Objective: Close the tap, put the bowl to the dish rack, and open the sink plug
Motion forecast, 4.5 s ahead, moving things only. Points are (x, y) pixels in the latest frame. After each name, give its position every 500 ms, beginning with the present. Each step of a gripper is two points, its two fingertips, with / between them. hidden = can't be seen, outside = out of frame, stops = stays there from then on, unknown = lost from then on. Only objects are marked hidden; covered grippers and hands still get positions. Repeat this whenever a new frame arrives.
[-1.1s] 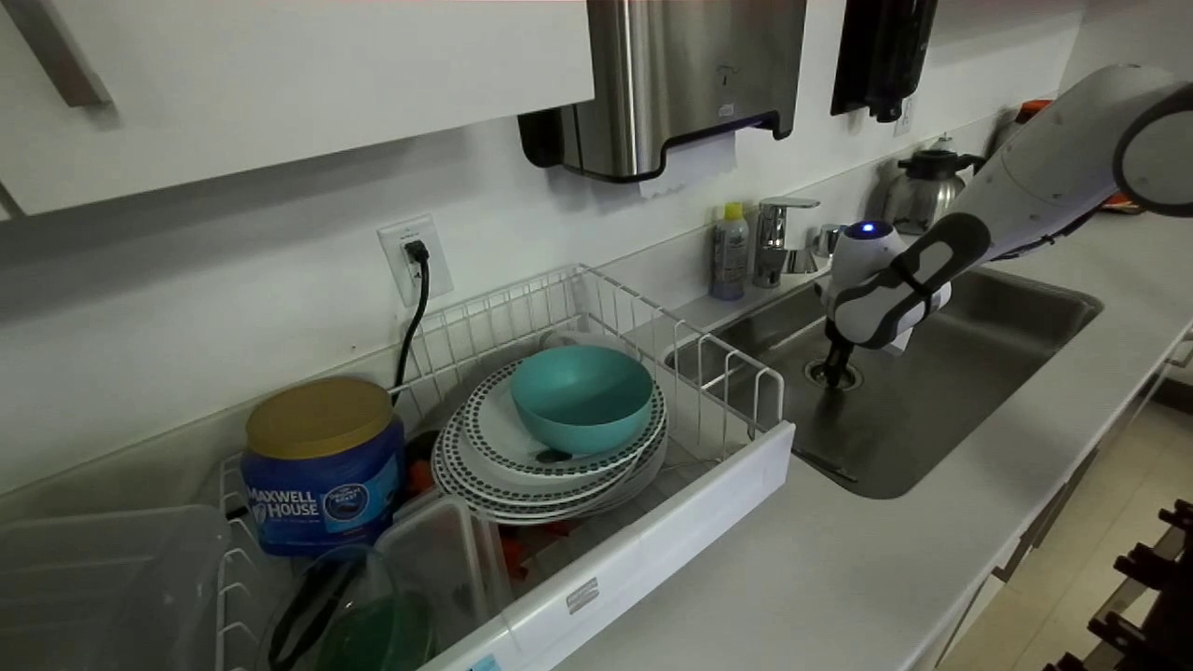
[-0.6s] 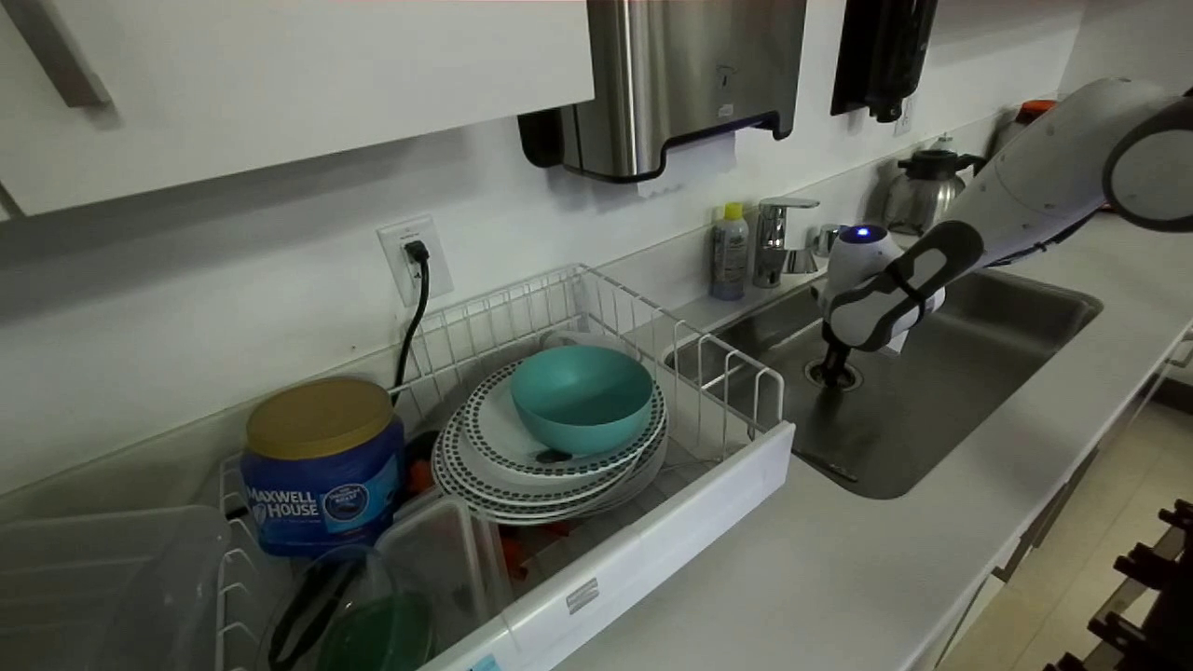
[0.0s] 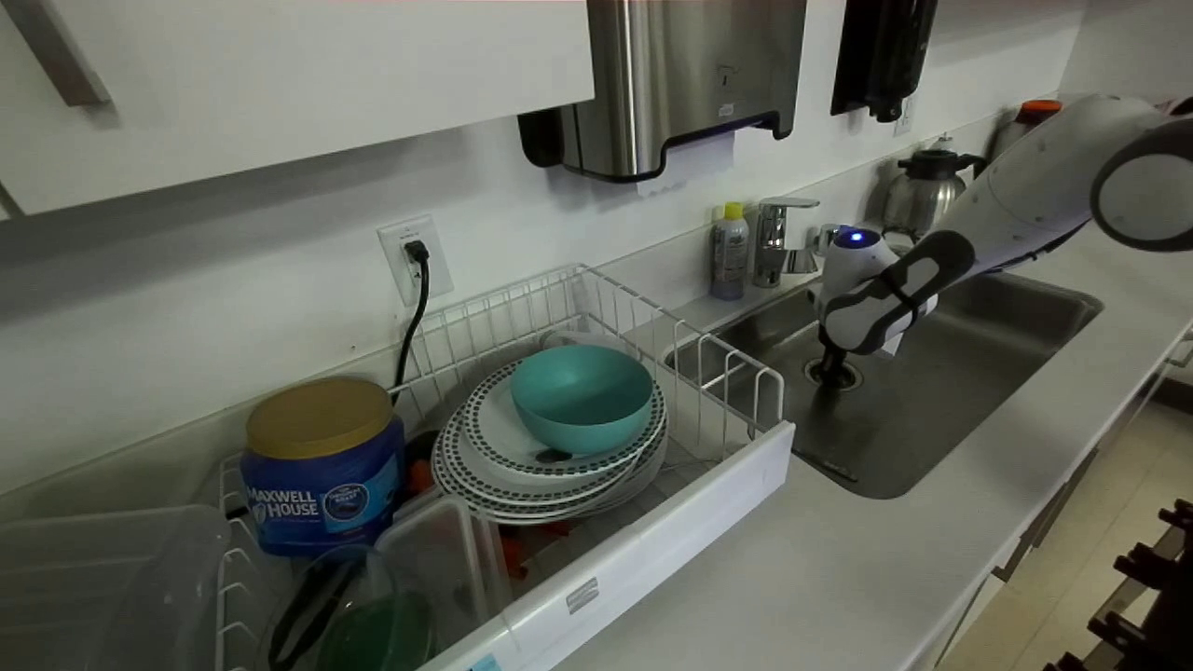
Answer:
round metal sink plug: (833, 375) (833, 374) (833, 371) (856, 349) (879, 330) (885, 331) (881, 335) stops
gripper: (833, 374)/(828, 384) (831, 378)/(829, 383) (835, 369)/(832, 375) (855, 348)/(851, 353) (880, 329)/(874, 333) (886, 331)/(880, 334) (892, 327)/(874, 336) (906, 313)/(875, 329) (914, 311)/(889, 329) unknown

